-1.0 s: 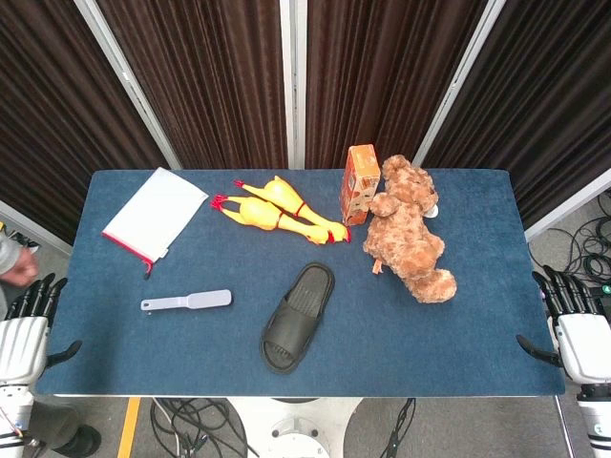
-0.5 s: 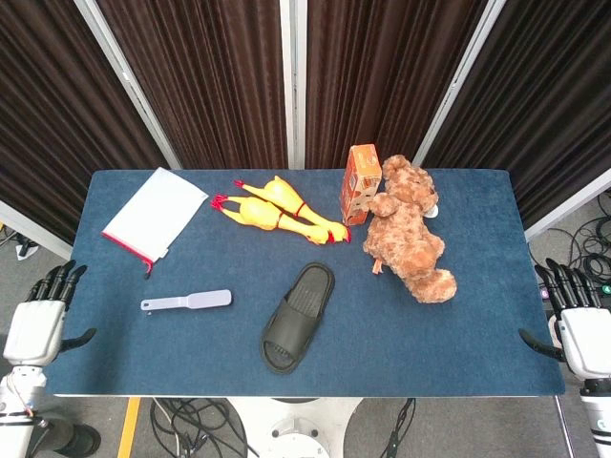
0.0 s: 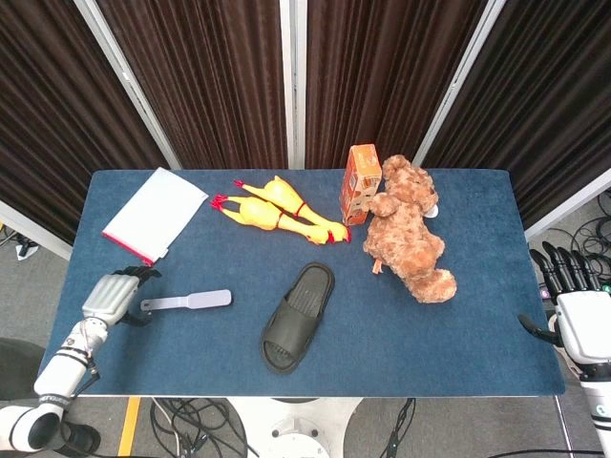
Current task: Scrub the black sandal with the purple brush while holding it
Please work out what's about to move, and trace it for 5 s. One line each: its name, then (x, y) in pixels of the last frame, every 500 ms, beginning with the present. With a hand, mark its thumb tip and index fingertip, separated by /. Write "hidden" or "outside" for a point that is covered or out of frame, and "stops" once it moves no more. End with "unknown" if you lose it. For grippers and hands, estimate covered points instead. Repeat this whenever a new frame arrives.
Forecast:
purple brush: (188, 302) (188, 302) (188, 302) (189, 300) (191, 285) (197, 304) (219, 331) (237, 319) (252, 312) (260, 321) (257, 321)
left robot hand: (150, 318)/(160, 275) (166, 323)/(173, 287) (177, 328)/(182, 293) (183, 316)/(185, 291) (188, 299)/(185, 281) (195, 315)/(200, 292) (212, 337)/(223, 318) (230, 325)/(240, 307) (244, 317)/(254, 300) (254, 325)/(263, 309) (249, 324)/(260, 307)
right robot hand: (519, 316)/(531, 250) (521, 320)/(532, 254) (522, 323)/(534, 257) (523, 325)/(536, 260) (513, 326)/(521, 260) (412, 332)/(376, 280) (313, 297)/(292, 281) (305, 293)/(283, 279) stops

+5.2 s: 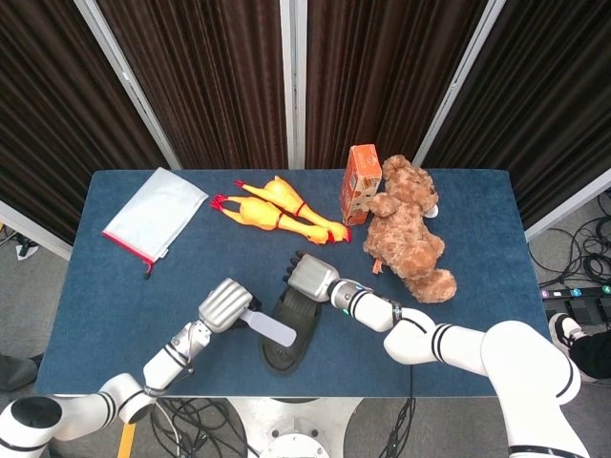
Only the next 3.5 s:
purple brush: (257, 321) (257, 312) (255, 318) (250, 306) (256, 328) (234, 326) (198, 298) (203, 299)
left robot hand: (247, 323)/(259, 306) (249, 316)/(260, 298) (247, 326)/(258, 309) (242, 314)/(251, 296) (248, 335)/(258, 318) (228, 335)/(237, 316) (195, 308)/(201, 287) (197, 310)/(209, 272)
right robot hand: (304, 291)/(284, 279) (302, 294)/(281, 281) (303, 292)/(283, 280) (304, 291)/(284, 280) (304, 291)/(284, 280) (305, 291)/(283, 278) (305, 287)/(278, 268) (311, 281)/(283, 259)

